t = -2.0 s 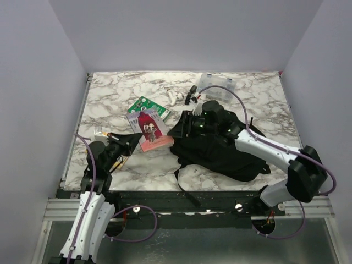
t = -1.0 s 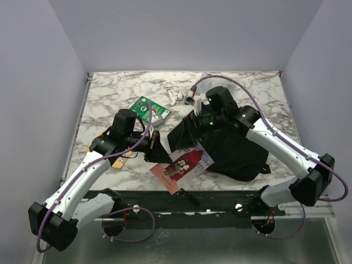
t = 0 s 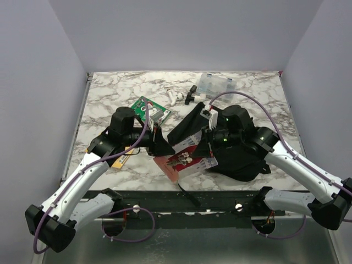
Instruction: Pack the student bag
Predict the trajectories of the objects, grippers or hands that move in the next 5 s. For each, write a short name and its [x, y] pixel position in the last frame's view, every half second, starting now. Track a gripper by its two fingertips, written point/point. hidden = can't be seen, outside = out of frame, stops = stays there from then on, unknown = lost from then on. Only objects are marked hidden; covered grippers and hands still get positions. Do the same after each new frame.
red and pink book: [185, 157] [247, 119] [305, 116] [313, 117] [304, 117] [289, 129] [259, 140] [238, 144] [230, 144] [227, 146] [226, 149]
robot's left gripper: [174, 150]/[175, 151] [170, 136]/[180, 141] [233, 152]/[244, 166] [250, 149]/[264, 164] [246, 152]/[252, 158] [236, 136]/[236, 136] [231, 132]/[231, 132] stops
robot's right gripper: [193, 153]/[193, 153] [244, 118]/[244, 118] [305, 120]/[305, 120] [313, 123]/[313, 123] [304, 122]/[304, 122] [286, 133]/[286, 133] [257, 147]/[257, 147] [240, 143]/[240, 143] [232, 141]/[232, 141] [223, 141]/[232, 149] [224, 147]/[234, 156]

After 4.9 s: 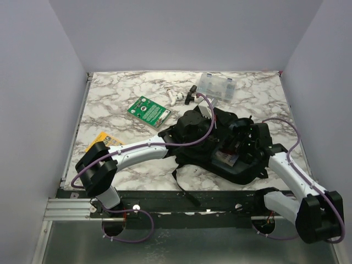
yellow book: [109, 150] [109, 150] [109, 150] [109, 150] [109, 150] [109, 150] [109, 150] [110, 150] [112, 149] [112, 147] [122, 140]
robot's left gripper: [232, 131]/[232, 131] [233, 133]/[233, 133] [233, 133]/[233, 133] [233, 133]/[233, 133] [234, 136]/[234, 136] [213, 146]/[224, 151] [132, 147]/[148, 141] [110, 165]/[117, 147] [117, 170]/[119, 158] [118, 162]/[118, 162] [126, 149]/[126, 149]
robot's right gripper: [225, 148]/[236, 157] [224, 143]/[236, 153] [224, 143]/[233, 152] [228, 142]/[238, 152] [262, 126]/[275, 137] [238, 100]/[253, 103] [188, 115]/[201, 114] [189, 122]/[201, 120] [191, 122]/[203, 120] [191, 126]/[203, 124] [164, 136]/[172, 139]

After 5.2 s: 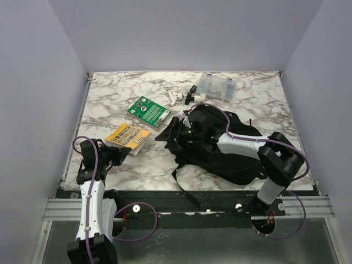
yellow book: [128, 137] [132, 139] [134, 141] [140, 136] [175, 109] [255, 85] [323, 101] [330, 109] [325, 112] [300, 124] [250, 146]
robot's left gripper: [130, 148]/[130, 148] [135, 149]/[135, 149] [139, 152]/[139, 152] [142, 153]/[141, 152] [142, 151]/[143, 141] [175, 151]/[184, 149] [235, 150]/[249, 161] [249, 152]/[262, 166] [246, 157]/[253, 164] [238, 141]/[238, 141] [232, 134]/[232, 134]
robot's right gripper: [156, 140]/[164, 147] [148, 138]/[157, 147] [144, 143]/[152, 150] [145, 145]/[145, 145] [182, 108]/[182, 108] [260, 98]/[260, 98] [321, 120]/[321, 120] [328, 128]/[328, 128] [320, 129]/[320, 129] [295, 140]/[295, 140] [249, 155]/[249, 155]

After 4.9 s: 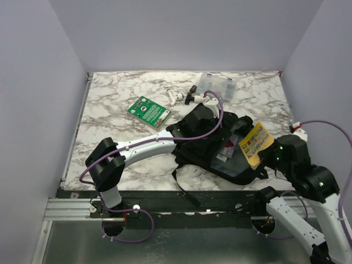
yellow book: [257, 145] [233, 148] [228, 148] [224, 147] [222, 145] [219, 144] [219, 144] hidden hidden hidden hidden
robot's left gripper: [231, 133]/[231, 133] [232, 133]/[232, 133] [233, 132]/[233, 132] [233, 133]/[233, 133] [234, 134]/[234, 134] [235, 135]/[235, 135] [235, 136]/[235, 136] [234, 145]/[239, 146] [202, 149]/[210, 157] [140, 130]/[158, 139] [103, 122]/[127, 120]
robot's right gripper: [260, 153]/[260, 153] [232, 151]/[232, 151] [231, 146]/[231, 146] [230, 150]/[232, 152] [229, 144]/[238, 152] [222, 138]/[228, 144] [232, 141]/[242, 150] [257, 116]/[270, 125] [203, 114]/[218, 116] [152, 127]/[167, 119] [151, 129]/[163, 117]

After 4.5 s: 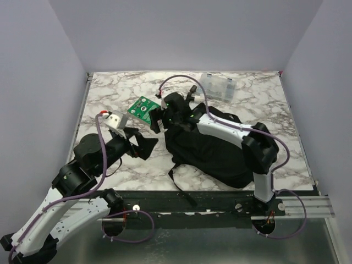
green book: [149, 112] [147, 113] [146, 115] [145, 118] [144, 124] [142, 127] [141, 127] [142, 122] [146, 115] [151, 107] [156, 110]
robot's left gripper: [139, 129]/[157, 138] [103, 122]/[126, 120] [93, 123]/[115, 115] [113, 128]/[127, 117] [135, 140]/[140, 127] [141, 138]/[143, 131] [143, 134]/[144, 133] [140, 121]/[140, 121] [149, 110]/[149, 110] [151, 115]/[151, 115] [157, 121]/[157, 121]
robot's right gripper: [152, 127]/[166, 119] [151, 129]/[163, 118] [153, 124]/[153, 124] [146, 137]/[146, 137] [145, 141]/[145, 141] [145, 142]/[145, 142] [143, 142]/[150, 139] [161, 123]/[173, 123] [171, 111]/[177, 114] [159, 124]/[160, 126] [161, 125]/[160, 127]

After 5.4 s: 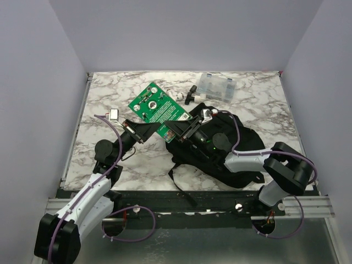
green book: [159, 112] [195, 97] [259, 100] [288, 107] [316, 115] [319, 117] [271, 122] [254, 137] [248, 155] [229, 155] [214, 154]
black backpack: [216, 146] [216, 146] [216, 146] [216, 146] [216, 146] [216, 146] [213, 148] [208, 150] [202, 150] stops
robot's left gripper: [160, 122]/[160, 122] [164, 144]/[166, 142] [187, 148]/[195, 155] [242, 158]/[254, 174] [249, 159]/[260, 172] [248, 163]/[248, 163] [219, 140]/[219, 140] [200, 128]/[200, 128] [208, 124]/[208, 124] [213, 127]/[213, 127] [217, 133]/[217, 133]
robot's right gripper: [165, 121]/[165, 123] [195, 115]/[196, 116] [257, 110]/[260, 111] [309, 125]/[311, 126] [315, 129]/[318, 130] [313, 131]/[316, 132] [270, 130]/[273, 130] [252, 141]/[254, 142] [252, 163]/[254, 164] [233, 166]/[234, 168] [213, 154]/[213, 156]

